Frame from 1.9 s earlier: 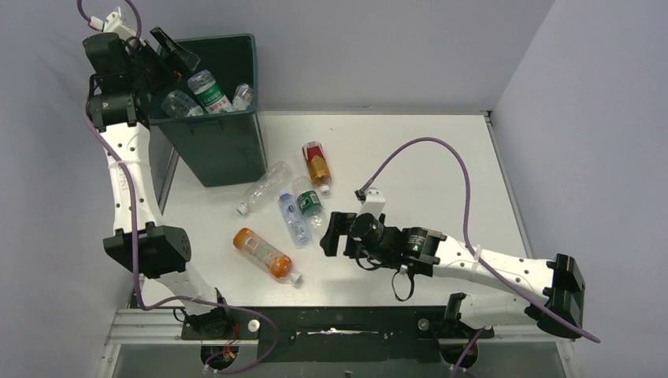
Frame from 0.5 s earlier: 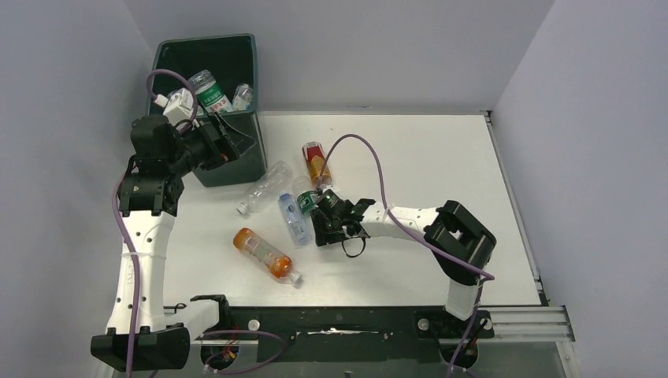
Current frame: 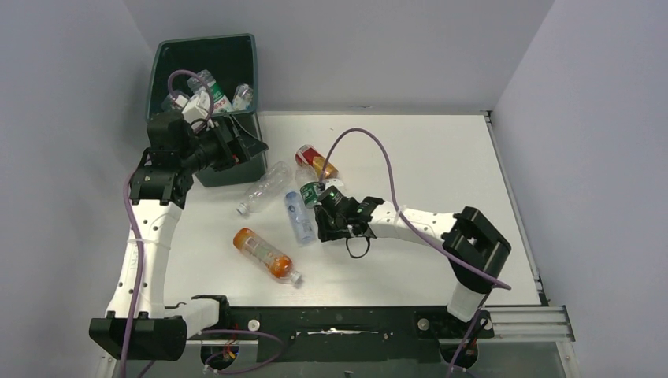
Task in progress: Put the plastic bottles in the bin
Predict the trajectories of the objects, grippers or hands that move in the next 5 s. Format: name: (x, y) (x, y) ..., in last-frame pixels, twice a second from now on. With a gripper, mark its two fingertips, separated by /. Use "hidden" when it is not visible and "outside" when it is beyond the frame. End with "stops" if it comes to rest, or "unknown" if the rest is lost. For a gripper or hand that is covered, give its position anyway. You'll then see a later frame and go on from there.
green-label clear bottle: (312, 195) (309, 176) (302, 173) (297, 182) (294, 187) (294, 188) (291, 185) (280, 158) (228, 104) (192, 70) (212, 68)
robot's left gripper: (245, 153)/(267, 145) (264, 162)/(285, 156) (278, 176)/(300, 170) (283, 175)/(306, 169) (285, 177)/(308, 171) (284, 178)/(308, 172) (293, 175)/(306, 171) (284, 150)/(298, 146) (219, 79)/(231, 71) (171, 44)/(179, 34) (198, 45)/(209, 39)
robot's right gripper: (322, 236)/(331, 233) (319, 224)/(329, 221) (312, 223)/(323, 219) (306, 229)/(316, 224) (303, 229)/(313, 224) (301, 231)/(311, 226) (299, 232)/(315, 224) (299, 228)/(331, 215) (310, 231)/(342, 220) stops

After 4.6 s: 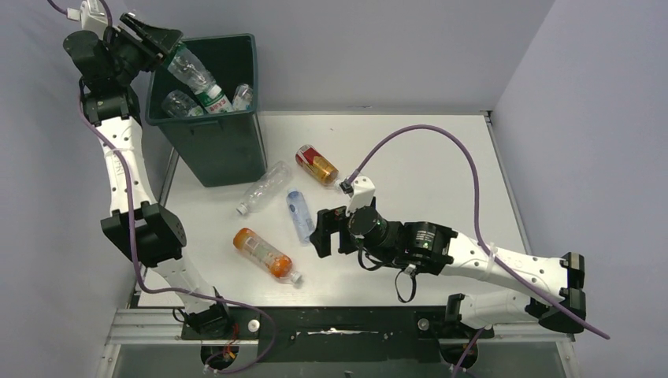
green-label clear bottle: (185, 64) (222, 69) (236, 84) stops
red-and-gold label tea bottle: (318, 166) (318, 166) (318, 166) (318, 166) (318, 166) (318, 166) (318, 166) (313, 165) (313, 165) (320, 171) (327, 178)
robot's left gripper: (170, 41)/(179, 32) (211, 47)/(227, 41) (203, 51)/(227, 43) (202, 66)/(225, 56) (239, 119)/(257, 111) (247, 148)/(266, 142) (250, 161)/(269, 154) (249, 161)/(269, 154) (249, 164)/(270, 157) (256, 171)/(275, 164) (278, 178)/(297, 171)
robot's right gripper: (312, 237)/(344, 225) (310, 235)/(342, 225) (313, 228)/(345, 219) (334, 201)/(364, 197) (332, 197)/(356, 190) (329, 189)/(349, 181) (335, 181)/(352, 173) (331, 184)/(344, 178) (331, 182)/(339, 178) (331, 203)/(339, 199) (335, 215)/(345, 211)

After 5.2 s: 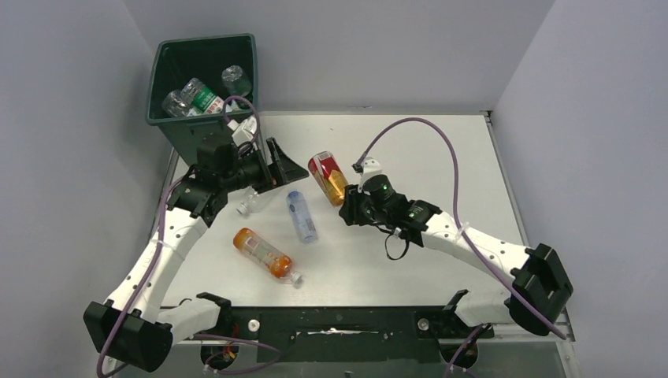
red-and-gold label tea bottle: (330, 181) (334, 176) (327, 178) (314, 168) (300, 147) (281, 120) (232, 62) (197, 34) (206, 61) (222, 90) hidden
robot's left gripper: (289, 179)/(308, 172) (301, 183)/(320, 175) (302, 184)/(321, 175) (306, 178)/(325, 169) (311, 173)/(324, 168) (267, 112)/(280, 104) (215, 54)/(224, 45) (179, 21)/(192, 15) (168, 37)/(189, 28) (161, 52)/(184, 40) (192, 95)/(217, 83)
robot's right gripper: (342, 212)/(352, 210) (346, 210)/(356, 207) (337, 210)/(347, 207) (326, 214)/(336, 211) (320, 217)/(342, 209) (326, 215)/(356, 206) (331, 223)/(362, 215) (327, 240)/(358, 232) (319, 247)/(349, 239) (319, 245)/(349, 236) (313, 235)/(341, 226)

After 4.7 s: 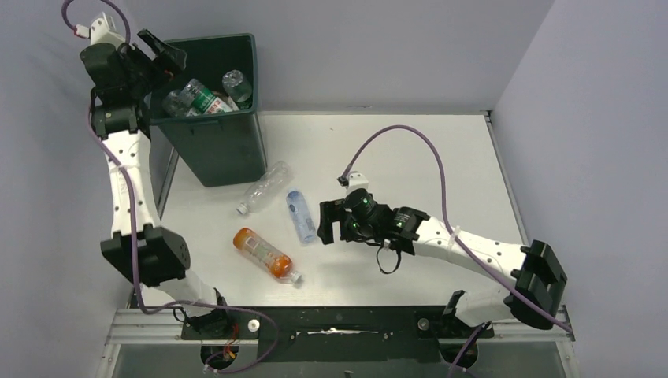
blue-tinted water bottle: (302, 216) (302, 216) (302, 216) (311, 216) (331, 215) (342, 211) (342, 211) (342, 209) (342, 207) (342, 204) (341, 199)
robot's left gripper: (161, 68)/(184, 53) (215, 130)/(239, 120) (227, 153)/(250, 143) (231, 154)/(254, 144) (269, 173)/(290, 165) (306, 183)/(326, 178) (319, 190)/(341, 186) (330, 201)/(352, 198) (335, 200)/(347, 198) (336, 196)/(349, 195) (335, 191)/(348, 190)
robot's right gripper: (319, 233)/(349, 226) (302, 234)/(330, 224) (290, 233)/(314, 222) (305, 233)/(319, 227) (324, 236)/(339, 231) (335, 231)/(350, 227) (335, 231)/(351, 227) (333, 228)/(348, 224) (333, 228)/(349, 224) (326, 230)/(355, 222) (335, 229)/(365, 222)

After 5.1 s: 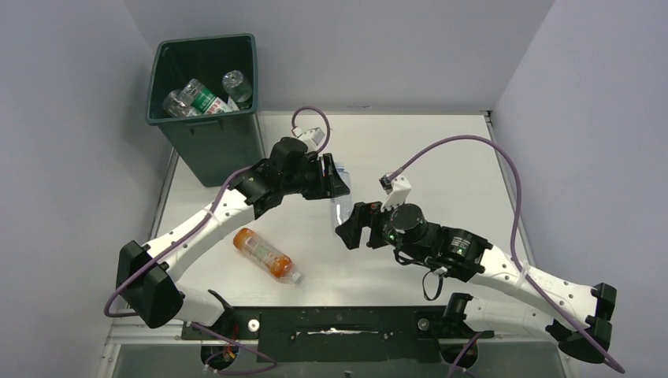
blue-tinted water bottle: (340, 198) (330, 178) (288, 127) (221, 70) (197, 51) (207, 66) (217, 81) stops
robot's left gripper: (335, 191)/(347, 190) (328, 181)/(340, 180) (279, 112)/(291, 108) (198, 59)/(208, 51) (181, 36)/(189, 28) (173, 31)/(182, 23) (177, 55)/(193, 40) (167, 64)/(185, 46) (211, 126)/(228, 112) (237, 167)/(256, 157) (252, 194)/(271, 184)
robot's right gripper: (337, 229)/(367, 222) (344, 231)/(373, 226) (346, 234)/(375, 229) (343, 239)/(372, 235) (337, 246)/(367, 242) (325, 254)/(355, 249) (321, 251)/(351, 246) (320, 253)/(349, 248) (312, 261)/(341, 253) (291, 270)/(315, 259) (287, 276)/(306, 264)

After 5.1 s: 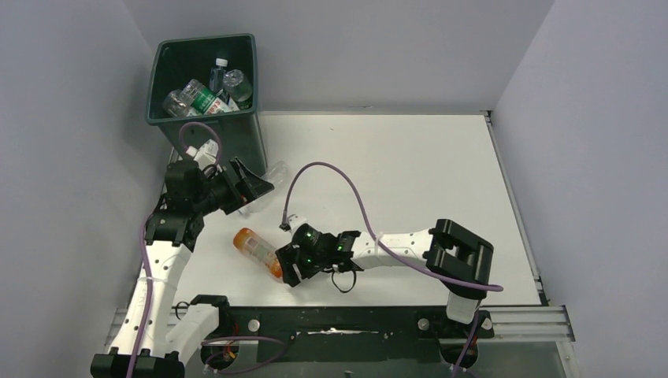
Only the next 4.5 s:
orange drink bottle: (264, 256) (265, 255) (272, 249) (294, 231) (316, 213) (327, 203) (321, 204) (315, 205) stops
robot's left gripper: (253, 196)/(272, 185) (254, 196)/(273, 186) (256, 197)/(276, 187) (276, 195)/(296, 187) (292, 192)/(312, 185) (307, 196)/(327, 189) (308, 197)/(328, 189) (309, 201)/(329, 194) (308, 201)/(329, 193) (316, 198)/(328, 193)
robot's right gripper: (285, 279)/(303, 266) (287, 280)/(295, 274) (292, 281)/(300, 275) (309, 265)/(318, 260) (339, 245)/(349, 243) (337, 241)/(347, 238) (329, 243)/(339, 240) (327, 244)/(337, 241) stops

